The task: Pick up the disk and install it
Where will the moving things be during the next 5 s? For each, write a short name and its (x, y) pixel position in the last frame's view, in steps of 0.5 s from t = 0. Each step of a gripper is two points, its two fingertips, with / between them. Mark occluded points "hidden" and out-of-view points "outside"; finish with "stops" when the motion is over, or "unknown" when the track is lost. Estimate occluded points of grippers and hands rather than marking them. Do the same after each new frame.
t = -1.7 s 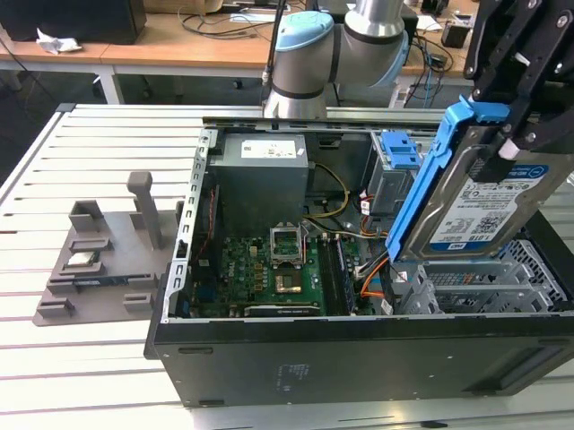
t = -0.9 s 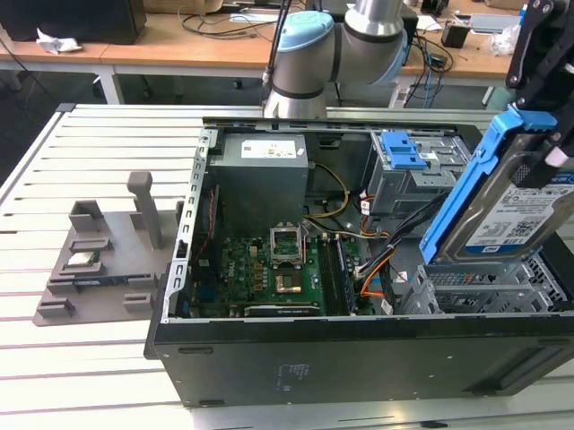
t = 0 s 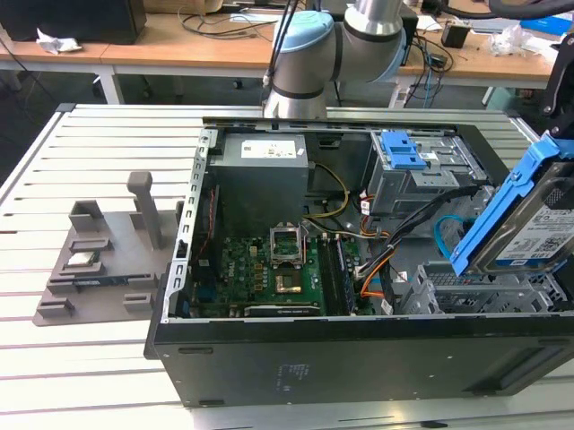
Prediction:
hard disk in blue caddy: (544, 211) (543, 214) (542, 216) (541, 218) (541, 219) (540, 220) (540, 220) (540, 220) (539, 220) (535, 220) (525, 220)
black robot gripper: (559, 206)/(551, 193) (557, 209)/(549, 196) (556, 212)/(548, 199) (555, 214)/(546, 200) (553, 215)/(545, 202) (552, 217)/(544, 203) (552, 217)/(544, 203) (552, 217)/(544, 203) (552, 217)/(544, 203) (546, 217)/(538, 203) (532, 217)/(525, 203)

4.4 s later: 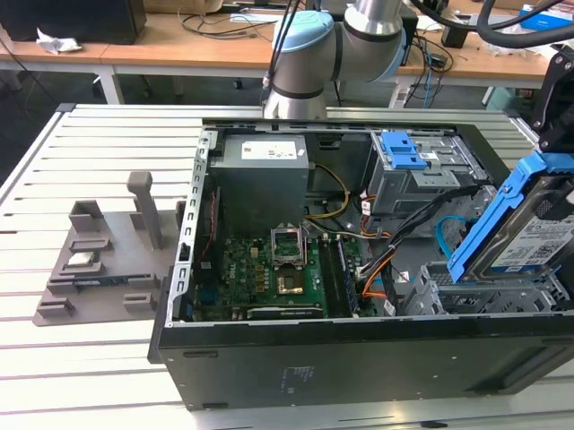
hard disk in blue caddy: (537, 220) (527, 220) (520, 221) (515, 224) (510, 231) (504, 238) (495, 251) (483, 267) (471, 283) (459, 299) (459, 299)
black robot gripper: (549, 217)/(541, 203) (535, 217)/(527, 203) (526, 218)/(519, 204) (520, 219)/(513, 206) (515, 227)/(508, 213) (509, 234)/(503, 220) (505, 239)/(496, 224) (501, 244)/(489, 225) (498, 249)/(482, 227) (494, 254)/(474, 228) (489, 244)/(480, 233)

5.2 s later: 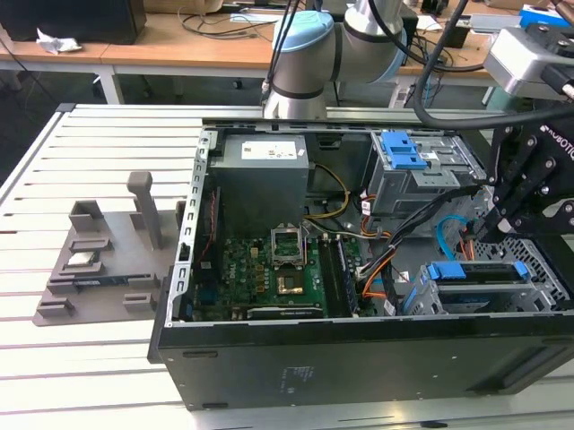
multicolored power cable: (468, 244) (468, 244) (468, 244) (468, 244) (468, 244) (468, 244) (468, 244) (469, 243) (477, 246) (481, 251) (483, 252)
black robot gripper: (487, 240)/(483, 235) (490, 239)/(484, 233) (493, 234)/(485, 230) (495, 223)/(481, 228) (496, 227)/(477, 231) (496, 228)/(476, 232) (492, 232)/(473, 233) (486, 232)/(478, 232) (495, 250)/(488, 248) (496, 261)/(489, 259) (498, 265)/(491, 263)

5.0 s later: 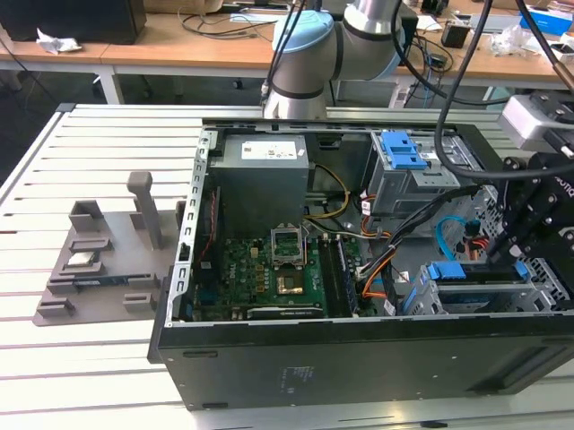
black robot gripper: (498, 265)/(491, 263) (499, 267)/(492, 266) (501, 269)/(494, 267) (502, 269)/(495, 267) (503, 268)/(496, 266) (502, 268)/(494, 265) (501, 268)/(492, 264) (504, 261)/(495, 256) (509, 253)/(498, 246) (513, 245)/(502, 236) (517, 240)/(504, 229)

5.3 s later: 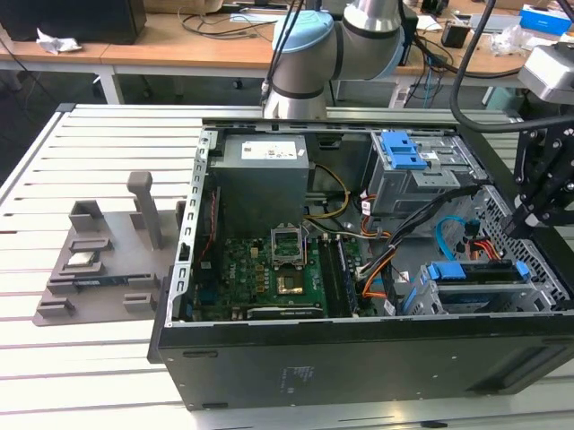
blue SATA cable: (453, 235) (453, 235) (453, 235) (453, 235) (453, 234) (454, 234) (458, 239) (462, 243) stops
black robot gripper: (520, 236)/(505, 225) (512, 235)/(494, 220) (501, 235)/(483, 217) (480, 239)/(465, 220) (474, 237)/(465, 225) (473, 235)/(467, 229) (478, 250)/(472, 245) (484, 263)/(477, 257) (486, 266)/(480, 260) stops

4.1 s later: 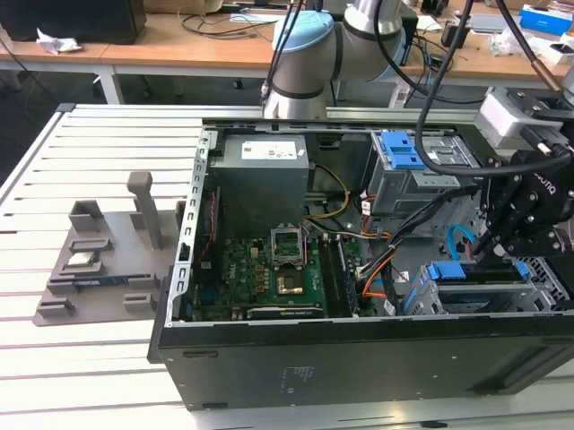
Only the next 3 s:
black robot gripper: (487, 266)/(481, 261) (486, 267)/(480, 262) (486, 268)/(479, 263) (486, 267)/(478, 261) (489, 257)/(480, 250) (492, 247)/(482, 239) (494, 241)/(483, 233)

